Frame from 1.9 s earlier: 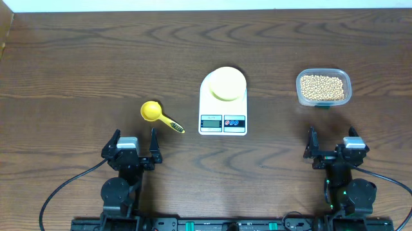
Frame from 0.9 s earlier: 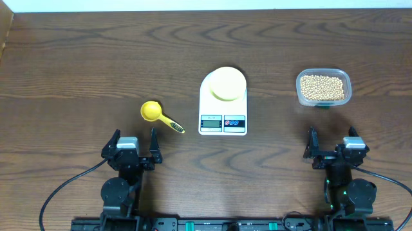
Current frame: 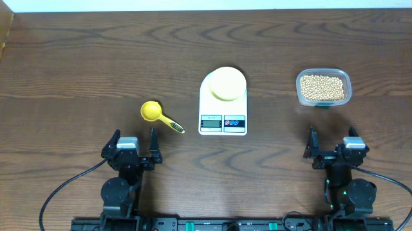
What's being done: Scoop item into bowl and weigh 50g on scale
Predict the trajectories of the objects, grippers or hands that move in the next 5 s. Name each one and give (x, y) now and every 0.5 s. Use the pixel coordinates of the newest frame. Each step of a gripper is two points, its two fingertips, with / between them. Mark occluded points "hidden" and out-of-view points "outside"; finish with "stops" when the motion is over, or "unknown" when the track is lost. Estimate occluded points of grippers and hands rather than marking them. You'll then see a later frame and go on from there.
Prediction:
robot's left gripper: (120, 130)/(153, 130) (120, 130)/(153, 130) (120, 130)/(153, 130) (120, 130)/(153, 130) (121, 132)/(153, 132) (119, 131)/(152, 130) (118, 126)/(151, 124) (121, 124)/(154, 121) (137, 129)/(167, 128) (155, 134)/(182, 135) (139, 137)/(161, 127)

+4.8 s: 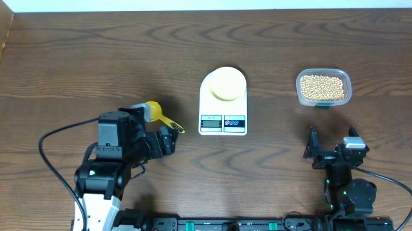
yellow measuring scoop: (160, 116) (160, 116) (160, 116) (160, 116) (160, 116) (161, 116) (159, 116) (160, 122) (162, 132) (161, 132) (160, 134)
robot's left gripper: (153, 135)/(176, 132) (132, 135)/(149, 121) (138, 125)/(152, 111) (142, 124)/(153, 112) (143, 119)/(152, 110) (145, 118)/(150, 113) (145, 116)/(146, 115) (145, 115)/(146, 114) (149, 129)/(150, 128) (145, 130)/(146, 129) (142, 136)/(142, 135)

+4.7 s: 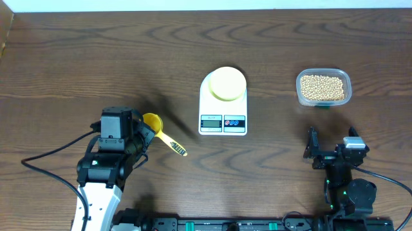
yellow measuring scoop: (160, 132) (159, 136) (158, 140) (156, 141) (154, 138) (152, 144) (152, 144) (154, 140) (166, 133) (188, 133) (192, 133)
robot's left gripper: (145, 131)/(146, 130) (141, 138)/(142, 137) (142, 143)/(143, 142) (142, 150)/(142, 149) (138, 143)/(139, 142) (138, 151)/(138, 150) (138, 152)/(138, 151) (138, 148)/(139, 147) (152, 140)/(153, 139) (179, 137)/(180, 136) (179, 137)/(179, 136)
robot's right gripper: (312, 128)/(349, 128) (312, 128)/(349, 128) (312, 128)/(349, 128) (312, 128)/(349, 128) (312, 128)/(349, 128) (312, 128)/(349, 128) (315, 127)/(352, 128) (302, 130)/(332, 127) (283, 143)/(294, 138) (273, 156)/(279, 149) (259, 143)/(268, 139)

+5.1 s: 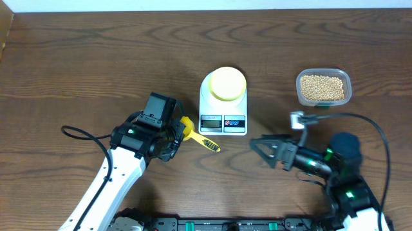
yellow measuring scoop: (192, 133) (192, 133) (192, 133) (194, 134) (196, 136) (196, 137) (196, 137) (196, 137) (207, 143) (236, 146) (282, 142)
robot's left gripper: (179, 137)/(179, 136) (179, 137)/(179, 136) (179, 137)/(179, 136) (179, 137)/(180, 137) (184, 140)/(184, 139) (184, 140)/(184, 139) (184, 140)/(184, 139) (184, 140)/(184, 139) (179, 146)/(188, 133) (159, 137)/(172, 122) (157, 136)/(170, 121)
robot's right gripper: (251, 141)/(261, 137) (214, 142)/(228, 135) (206, 131)/(215, 130) (200, 141)/(206, 140) (200, 142)/(204, 142) (201, 143)/(204, 143) (203, 143)/(203, 143) (203, 143)/(203, 143) (208, 147)/(208, 147) (246, 152)/(246, 152) (289, 158)/(289, 158)

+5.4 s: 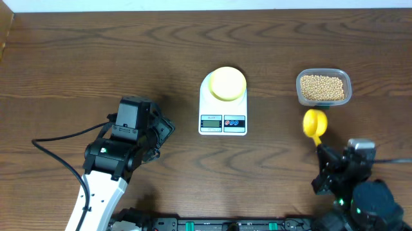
yellow measuring scoop: (317, 132) (333, 116) (346, 114) (351, 116) (351, 116) (351, 116) (351, 116) (351, 116) (351, 116) (350, 115) (338, 104)
robot's left gripper: (157, 136)/(170, 121) (171, 124)/(172, 123) (208, 124)/(209, 124) (229, 122)/(230, 121) (229, 125)/(230, 124) (227, 121)/(228, 121) (227, 121)/(228, 121) (227, 121)/(228, 121) (227, 121)/(228, 121) (223, 120)/(224, 120) (157, 96)/(158, 96)
robot's right gripper: (321, 146)/(321, 146) (333, 124)/(333, 124) (348, 126)/(348, 126) (350, 127)/(350, 127) (350, 128)/(350, 128) (350, 128)/(350, 128) (350, 128)/(350, 128) (350, 128)/(350, 128) (350, 128)/(350, 128) (349, 128)/(349, 128) (336, 115)/(336, 115)

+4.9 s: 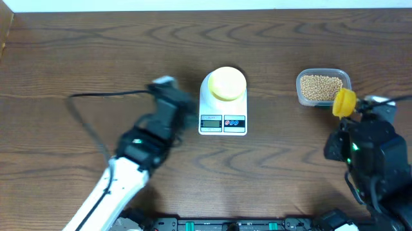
yellow measuring scoop: (344, 109) (315, 84) (307, 83) (300, 83) (298, 91) stops
robot's left gripper: (181, 103)/(182, 103) (111, 96)/(111, 96) (148, 94)/(148, 93) (206, 119)/(206, 119) (225, 123)/(226, 123) (228, 122)/(228, 122) (228, 121)/(229, 121) (227, 121)/(228, 121) (227, 121)/(228, 121) (230, 121)/(231, 120) (226, 118)/(227, 118)
robot's right gripper: (342, 119)/(342, 119) (312, 92)/(312, 92) (309, 72)/(309, 72) (298, 95)/(298, 95) (297, 97)/(297, 97) stops

